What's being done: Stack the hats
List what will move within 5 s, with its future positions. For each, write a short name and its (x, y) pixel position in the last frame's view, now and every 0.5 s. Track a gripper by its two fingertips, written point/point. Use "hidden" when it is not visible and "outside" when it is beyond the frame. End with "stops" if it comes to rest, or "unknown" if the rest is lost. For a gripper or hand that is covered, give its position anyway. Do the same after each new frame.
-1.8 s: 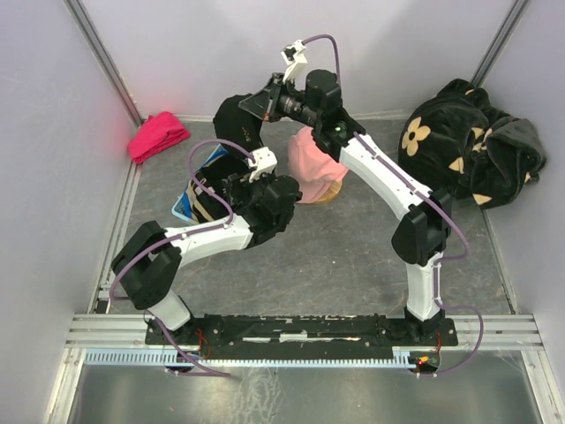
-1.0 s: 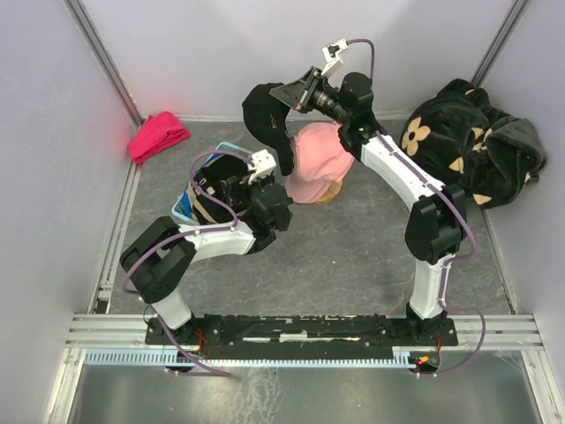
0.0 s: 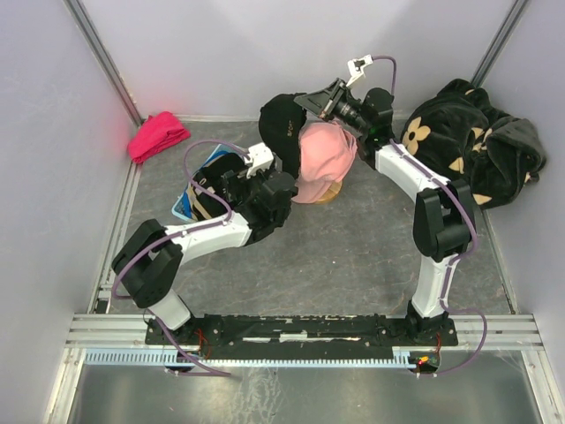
black SPORT cap: (282, 131) (288, 143) (296, 147) (302, 149) (305, 154) (310, 155) (312, 156) stops
robot's left gripper: (223, 176)/(250, 164) (218, 160)/(244, 145) (223, 141)/(250, 125) (233, 141)/(259, 129) (241, 135)/(268, 123) (251, 128)/(278, 118) (260, 127)/(286, 118) (278, 120)/(301, 115) (286, 122)/(309, 118) (290, 122)/(312, 119) (292, 121)/(314, 118)
robot's right gripper: (296, 100)/(296, 100) (309, 112)/(309, 112) (318, 118)/(318, 118) (327, 126)/(327, 126) (329, 139)/(329, 139) (336, 143)/(336, 143) (341, 147)/(341, 147) (346, 148)/(346, 148) (341, 142)/(343, 143) (344, 150)/(348, 153) (351, 150)/(358, 153)

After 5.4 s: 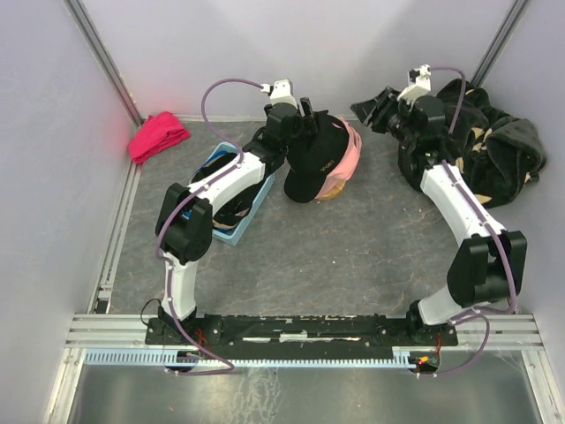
black SPORT cap: (316, 155) (317, 155) (317, 155) (318, 155) (320, 154) (323, 153) (323, 151) stops
pink caps: (332, 158) (333, 158) (333, 158) (334, 158) (336, 159) (339, 159) (340, 159) (341, 160) (344, 161) stops
wooden hat stand: (324, 181) (325, 181) (325, 181) (326, 181) (327, 181) (329, 180) (331, 181) (334, 181) (336, 183) (338, 185) (339, 186)
robot's left gripper: (293, 121)/(315, 117) (295, 120)/(317, 116) (296, 120)/(318, 116) (297, 120)/(319, 117) (298, 120)/(320, 117) (300, 121)/(322, 119) (301, 120)/(323, 117) (301, 121)/(322, 118) (304, 123)/(325, 120) (305, 125)/(326, 121) (302, 128)/(323, 124)
robot's right gripper: (353, 107)/(362, 109) (329, 115)/(339, 117) (327, 115)/(337, 115) (329, 116)/(334, 116) (331, 116)/(339, 116) (339, 115)/(347, 116) (345, 116)/(348, 116) (351, 117)/(351, 117) (357, 121)/(357, 121) (354, 120)/(354, 120) (348, 120)/(348, 120)

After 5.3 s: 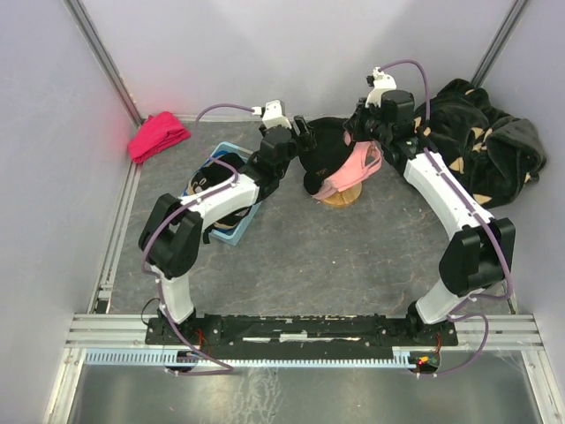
black SPORT cap: (327, 150) (330, 152) (336, 152) (337, 153) (337, 153) (337, 153) (338, 152) (342, 147) (347, 141) stops
pink caps: (348, 164) (349, 165) (353, 167) (354, 168) (354, 168) (354, 168) (354, 167) (357, 164) (360, 161) stops
wooden hat stand: (340, 187) (342, 187) (346, 190) (348, 191) (348, 191) (348, 191) (348, 191) (350, 189) (353, 186) stops
robot's left gripper: (290, 134)/(311, 129) (284, 135)/(308, 131) (289, 143)/(313, 140) (320, 207)/(340, 215) (345, 222)/(367, 234) (354, 214)/(373, 227) (344, 207)/(365, 217) (346, 205)/(366, 215) (343, 202)/(364, 210) stops
robot's right gripper: (347, 124)/(347, 124) (355, 129)/(355, 129) (365, 135)/(365, 135) (365, 134)/(365, 134) (364, 135)/(364, 135) (364, 135)/(364, 135) (364, 136)/(364, 136) (366, 138)/(366, 138) (369, 140)/(369, 140) (370, 136)/(370, 136) (372, 142)/(372, 142)

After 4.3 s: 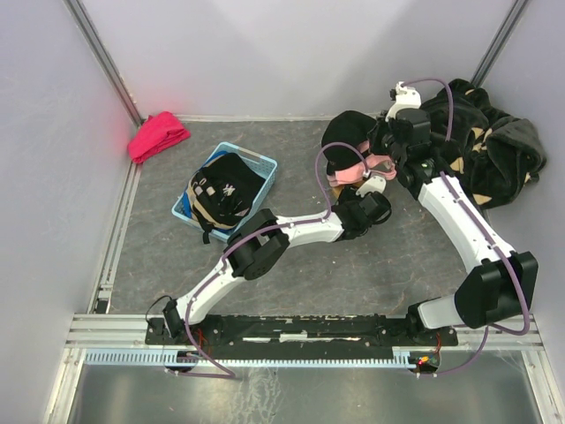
light blue basket: (224, 192) (224, 192) (224, 192) (224, 192) (225, 192) (226, 192) (227, 192) (233, 190) (235, 188) stops
robot's left gripper: (342, 201)/(363, 209) (343, 199)/(364, 206) (339, 204)/(361, 211) (329, 219)/(353, 228) (298, 191)/(328, 192) (283, 164)/(312, 160) (286, 156)/(311, 150) (294, 155)/(306, 143) (302, 160)/(314, 145) (313, 197)/(329, 181) (309, 199)/(319, 180)
robot's right gripper: (370, 134)/(370, 134) (371, 142)/(371, 142) (371, 140)/(371, 140) (369, 138)/(369, 138) (368, 137)/(368, 137) (377, 135)/(377, 135) (380, 135)/(380, 135) stops

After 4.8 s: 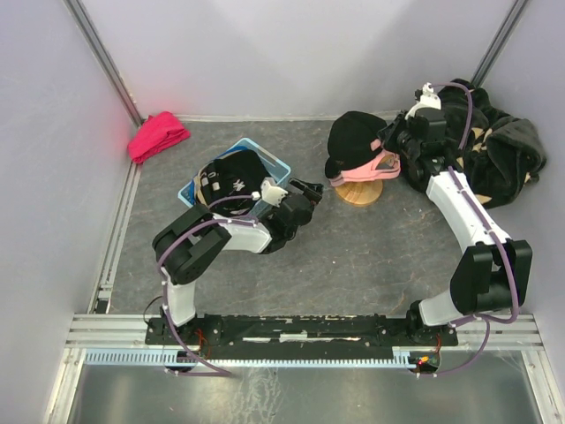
robot's left gripper: (308, 204)/(320, 186) (314, 189)/(322, 169) (324, 182)/(332, 162) (325, 178)/(330, 158) (328, 174)/(331, 155) (329, 168)/(331, 153) (327, 163)/(328, 155) (321, 163)/(321, 158) (317, 160)/(317, 157) (315, 157)/(314, 155) (313, 156)/(313, 155)
robot's right gripper: (382, 134)/(382, 134) (386, 133)/(386, 133) (387, 134)/(387, 134) (387, 134)/(387, 134) (387, 134)/(387, 134) (388, 135)/(388, 135) (389, 136)/(389, 136) (389, 136)/(389, 136) (389, 137)/(389, 137) (388, 138)/(393, 140) (389, 140)/(398, 143)

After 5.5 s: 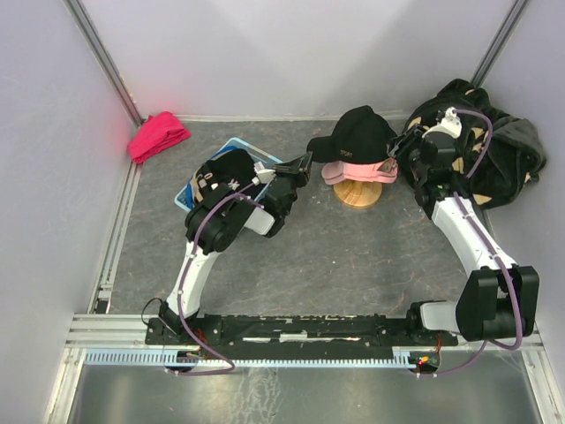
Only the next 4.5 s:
black SPORT cap: (356, 138) (356, 136) (357, 135) (355, 131) (354, 129) stops
robot's left gripper: (310, 154)/(310, 153) (309, 152)/(309, 151) (312, 144)/(311, 143) (310, 134)/(309, 133) (308, 129)/(308, 129) stops
robot's right gripper: (392, 141)/(403, 147) (399, 139)/(409, 147) (405, 138)/(414, 147) (405, 142)/(414, 151) (408, 149)/(416, 157) (405, 153)/(413, 161) (397, 150)/(405, 159) (394, 140)/(401, 148) (394, 145)/(398, 150) (394, 144)/(394, 145)

